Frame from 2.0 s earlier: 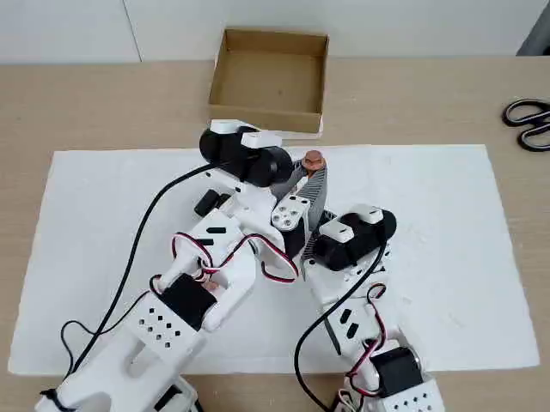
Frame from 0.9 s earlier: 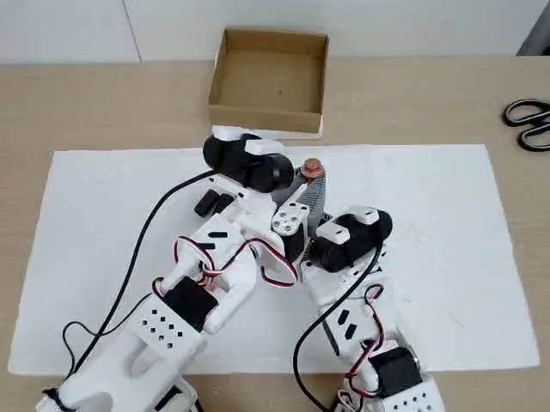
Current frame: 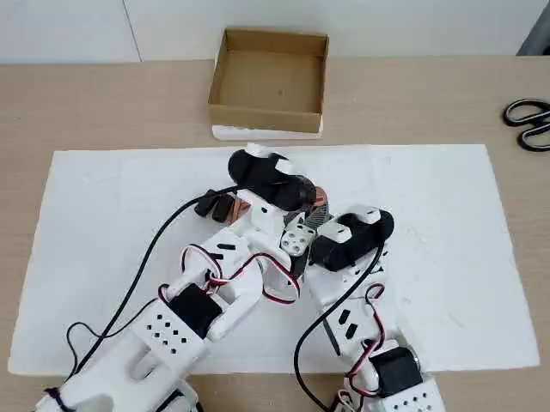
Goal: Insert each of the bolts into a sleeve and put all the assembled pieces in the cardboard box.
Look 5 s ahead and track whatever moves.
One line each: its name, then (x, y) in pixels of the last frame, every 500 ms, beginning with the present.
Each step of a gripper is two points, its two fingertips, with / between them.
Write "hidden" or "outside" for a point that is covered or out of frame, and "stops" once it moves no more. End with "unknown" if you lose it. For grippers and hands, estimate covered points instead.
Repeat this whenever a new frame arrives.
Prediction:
copper bolt: (314, 212) (312, 217) (312, 222) (320, 223) (342, 199) (349, 119) (317, 24) hidden (299, 100) hidden hidden
black sleeve: hidden (313, 222) (313, 223) (320, 223) (342, 199) (363, 167) hidden hidden hidden hidden hidden
left gripper: (309, 198)/(325, 204) (301, 202)/(325, 220) (290, 204)/(318, 238) (251, 196)/(281, 220) (173, 191)/(213, 197) (97, 209)/(150, 209) (83, 233)/(134, 228) (83, 234)/(135, 229) (83, 234)/(135, 229) (84, 236)/(136, 231) (96, 231)/(149, 231)
right gripper: (302, 221)/(324, 215) (302, 221)/(323, 215) (302, 221)/(323, 215) (308, 219)/(330, 213) (330, 196)/(353, 190) (337, 117)/(360, 112) (302, 31)/(323, 26) (286, 62)/(305, 56) (282, 52)/(330, 33) (272, 35)/(332, 15) (281, 45)/(355, 32)

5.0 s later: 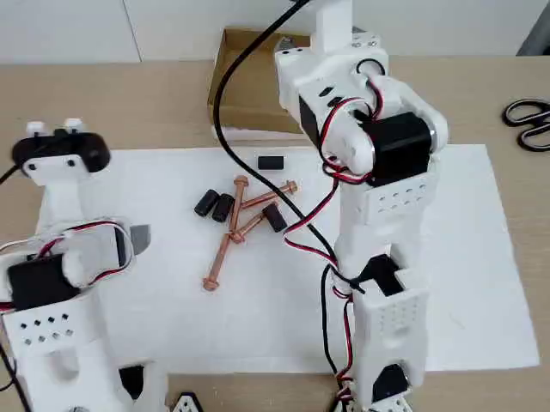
black sleeve: (274, 217) (274, 217) (274, 217) (274, 217) (274, 217) (274, 217) hidden hidden hidden (318, 179) (333, 185)
left gripper: (96, 231)/(149, 231) (103, 229)/(155, 231) (96, 233)/(146, 231) (65, 251)/(111, 236) (57, 255)/(102, 237) (53, 257)/(98, 237) (53, 257)/(98, 237) (67, 250)/(114, 236) (91, 238)/(140, 234) (127, 226)/(176, 229) (169, 227)/(213, 234)
right gripper: (281, 45)/(355, 32) (279, 156)/(344, 142) (292, 197)/(339, 184) (274, 213)/(310, 199) (263, 224)/(298, 208) (258, 227)/(290, 211) (259, 224)/(282, 212) (270, 210)/(288, 201) (287, 190)/(306, 183) (307, 180)/(327, 176) (322, 184)/(342, 180)

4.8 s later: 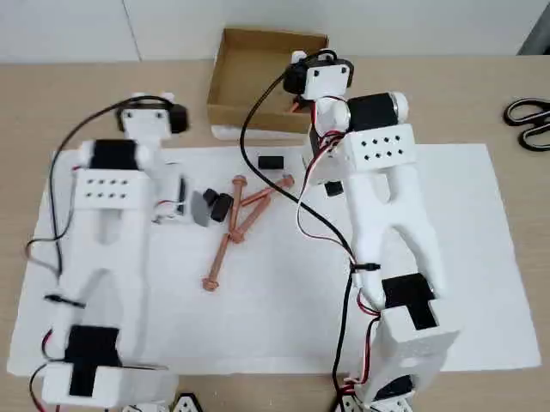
copper bolt: (218, 261) (218, 261) (214, 260) (210, 259) (200, 255) (189, 250) (183, 251) (186, 257) stops
black sleeve: (333, 185) (333, 185) (333, 185) (333, 185) (341, 184) (350, 183) (356, 182) (357, 182) stops
left gripper: (160, 218)/(205, 223) (184, 239)/(225, 250) (193, 250)/(220, 258) (201, 260)/(215, 265) (192, 255)/(199, 263) (178, 247)/(181, 259) (172, 246)/(172, 259) (179, 248)/(179, 262) (184, 219)/(184, 237) (164, 189)/(180, 195) (169, 218)/(190, 209)
right gripper: (322, 184)/(342, 180) (322, 184)/(342, 180) (323, 184)/(342, 180) (323, 184)/(343, 180) (330, 182)/(350, 179) (339, 180)/(360, 178) (345, 179)/(366, 178) (347, 179)/(367, 178) stops

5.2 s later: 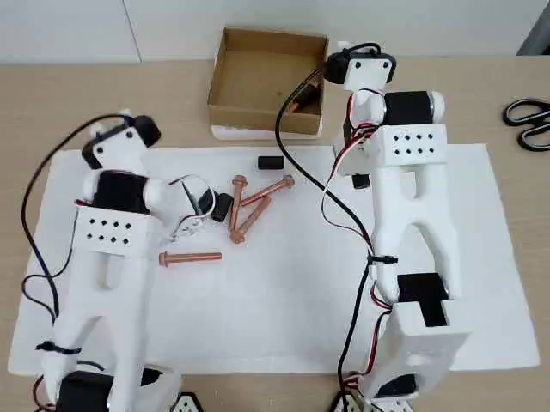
copper bolt: (190, 257) (190, 257) (190, 257) (190, 257) (190, 255) (187, 257) (182, 261) (174, 251) (172, 255) (177, 266) (179, 269)
left gripper: (174, 235)/(195, 221) (173, 257)/(193, 242) (176, 268)/(202, 247) (177, 266)/(203, 246) (179, 263)/(198, 244) (178, 260)/(189, 249) (174, 261)/(185, 252) (168, 247)/(180, 244) (167, 249)/(179, 250) (169, 257)/(187, 260) (169, 258)/(195, 262)

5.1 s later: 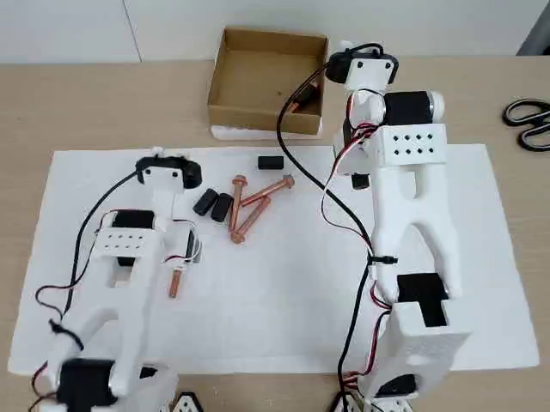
copper bolt: (179, 269) (179, 269) (177, 267) (167, 234) (162, 234) (166, 229) (186, 199) (207, 170) (230, 149) (265, 166) (300, 182)
black sleeve: (360, 178) (360, 178) (360, 178) (360, 178) hidden (382, 179) (369, 191) (356, 203) (343, 213) (331, 215) (319, 218)
left gripper: (169, 258)/(197, 262) (173, 259)/(198, 262) (172, 256)/(187, 259) (162, 223)/(175, 226) (157, 223)/(170, 225) (161, 218)/(174, 221) (179, 188)/(195, 190) (198, 158)/(216, 160) (220, 137)/(240, 139) (256, 153)/(276, 156) (292, 168)/(311, 173)
right gripper: (350, 175)/(370, 173) (350, 175)/(370, 173) (350, 175)/(370, 173) (350, 175)/(370, 173) (370, 159)/(395, 156) (369, 175)/(394, 170) (356, 187)/(380, 182) (344, 198)/(367, 194) (331, 208)/(354, 204) (319, 212)/(342, 206) (308, 215)/(330, 209)

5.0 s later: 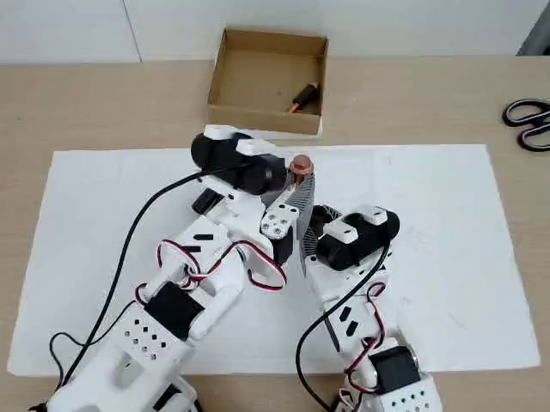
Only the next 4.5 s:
copper bolt: (300, 182) (301, 182) (301, 181) (302, 182) (305, 188) (305, 190) (304, 193) (304, 197) (303, 204) (305, 214)
black sleeve: (319, 218) (310, 221) (310, 221) (310, 221) hidden hidden hidden hidden hidden (305, 223)
left gripper: (292, 168)/(311, 173) (293, 168)/(312, 173) (293, 167)/(313, 172) (294, 168)/(314, 173) (297, 173)/(317, 179) (297, 174)/(317, 180) (296, 178)/(316, 184) (296, 183)/(315, 188) (296, 190)/(315, 195) (294, 198)/(323, 207)
right gripper: (308, 215)/(330, 209) (299, 219)/(321, 211) (299, 219)/(321, 211) (299, 219)/(320, 211) (297, 221)/(319, 213) stops

